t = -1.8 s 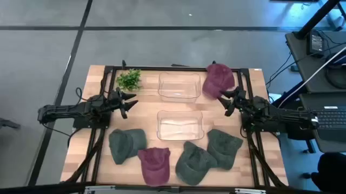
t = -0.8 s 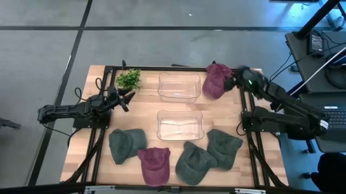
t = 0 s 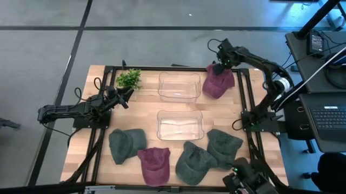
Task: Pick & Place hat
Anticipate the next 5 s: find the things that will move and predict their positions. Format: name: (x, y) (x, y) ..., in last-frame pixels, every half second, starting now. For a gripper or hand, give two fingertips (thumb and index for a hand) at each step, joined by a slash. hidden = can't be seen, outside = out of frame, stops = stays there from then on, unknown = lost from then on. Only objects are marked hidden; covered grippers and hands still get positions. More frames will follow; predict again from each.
maroon cap: (218, 81) (219, 81) (220, 81) (226, 64) (201, 66) (177, 76) (171, 82) stops
human hand: outside outside outside outside (336, 155)/(332, 160) (334, 158)/(329, 162) (331, 161)/(326, 165) stops
robot's right gripper: (221, 69)/(227, 66) (225, 72)/(228, 69) (227, 73)/(228, 72) (230, 62)/(231, 61) (207, 51)/(207, 50) (181, 63)/(181, 62) (178, 72)/(177, 71) (174, 73)/(174, 70) (175, 73)/(176, 62) (211, 105)/(213, 95) (224, 136)/(224, 126)

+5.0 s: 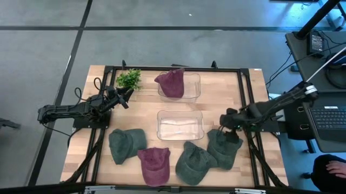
dark green cap: (223, 149) (224, 146) (224, 144) (225, 137) (200, 122) (180, 117) (169, 127) (170, 125) stops
human hand: (331, 162)/(326, 165) (331, 162)/(326, 166) (332, 163)/(327, 167) (332, 164)/(327, 168) (328, 163)/(323, 168) (324, 161)/(319, 165) (321, 158)/(315, 160) (323, 163)/(316, 158) (324, 163)/(316, 158) (324, 163)/(317, 157) outside
robot's right gripper: (224, 136)/(224, 126) (227, 140)/(228, 131) (226, 135)/(226, 134) (234, 125)/(234, 124) (220, 99)/(220, 98) (187, 107)/(187, 106) (173, 118)/(173, 117) (171, 120)/(169, 116) (169, 118)/(168, 109) (195, 140)/(197, 131) (205, 153)/(209, 148)

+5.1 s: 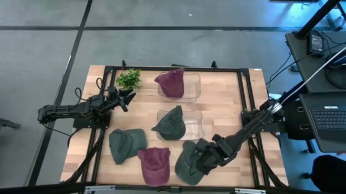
dark green cap: (194, 163) (194, 163) (194, 163) (194, 163) (194, 163) (195, 164) (196, 164) (196, 164) (197, 164) (204, 160) (213, 156)
robot's right gripper: (204, 158)/(207, 152) (206, 152)/(209, 148) (197, 154)/(201, 147) (198, 152)/(201, 146) (201, 150)/(202, 148) (204, 149)/(204, 149) (207, 155)/(208, 153) (204, 156)/(211, 148) (205, 154)/(211, 147) (211, 150)/(211, 149) (219, 150)/(219, 150)

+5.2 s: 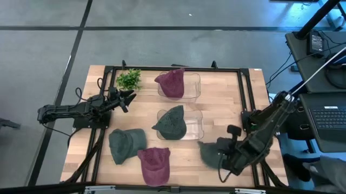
dark green cap: (216, 154) (204, 124) (187, 111) (190, 127) (188, 121) (185, 123) (180, 127) stops
robot's left gripper: (134, 91)/(136, 94) (134, 91)/(136, 94) (134, 91)/(136, 95) (134, 91)/(136, 95) (134, 91)/(137, 95) (134, 91)/(137, 95) (134, 91)/(137, 95) (134, 90)/(136, 94) (133, 90)/(135, 96) (127, 114)/(130, 118) (119, 143)/(125, 143)
robot's right gripper: (222, 147)/(222, 147) (211, 120)/(211, 119) (193, 112)/(193, 112) (196, 119)/(196, 118) (195, 121)/(195, 121) (190, 121)/(190, 121) (184, 122)/(184, 121) (182, 124)/(180, 119) (188, 122)/(186, 112) (192, 111)/(192, 100) (192, 109)/(190, 98)

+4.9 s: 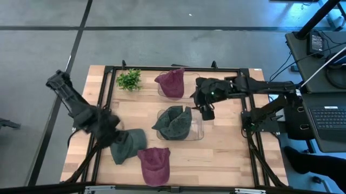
dark green cap: (126, 144) (127, 144) (129, 141) (133, 137) (136, 132) (138, 130) (139, 129) (140, 129) (141, 128) (136, 117) (146, 116)
robot's left gripper: (119, 141)/(125, 142) (105, 153)/(111, 155) (116, 147)/(121, 149) (121, 137)/(127, 138) (122, 134)/(128, 134) (124, 131)/(130, 131) (128, 127)/(133, 127) (128, 127)/(129, 128) (129, 122)/(129, 122) (133, 109)/(133, 109) (145, 106)/(145, 106)
robot's right gripper: (192, 108)/(190, 98) (187, 108)/(185, 98) (184, 107)/(183, 96) (182, 105)/(181, 94) (179, 101)/(179, 91) (175, 102)/(175, 92) (174, 101)/(174, 91) (174, 100)/(174, 90) (174, 97)/(175, 87) (176, 95)/(176, 84) (176, 102)/(173, 91)

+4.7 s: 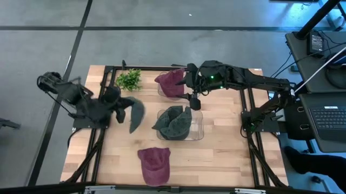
dark green cap: (133, 112) (155, 119) (176, 127) (173, 128) (171, 128) (178, 123) (184, 126) (186, 130) (187, 129) (186, 127) (187, 126)
robot's left gripper: (134, 101)/(134, 101) (156, 108)/(156, 108) (171, 122)/(171, 122) (171, 122)/(171, 122) (171, 120)/(171, 120) (170, 102)/(168, 108) (163, 99)/(161, 105) (162, 91)/(162, 97) (162, 87)/(162, 93) (161, 87)/(162, 93) (161, 85)/(162, 90)
robot's right gripper: (176, 96)/(175, 85) (173, 104)/(170, 92) (173, 113)/(169, 102) (176, 132)/(170, 123) (171, 125)/(171, 124) (178, 119)/(178, 119) (193, 121)/(193, 121) (198, 126)/(198, 126) (199, 125)/(199, 124) (196, 121)/(196, 121) (198, 120)/(198, 120)

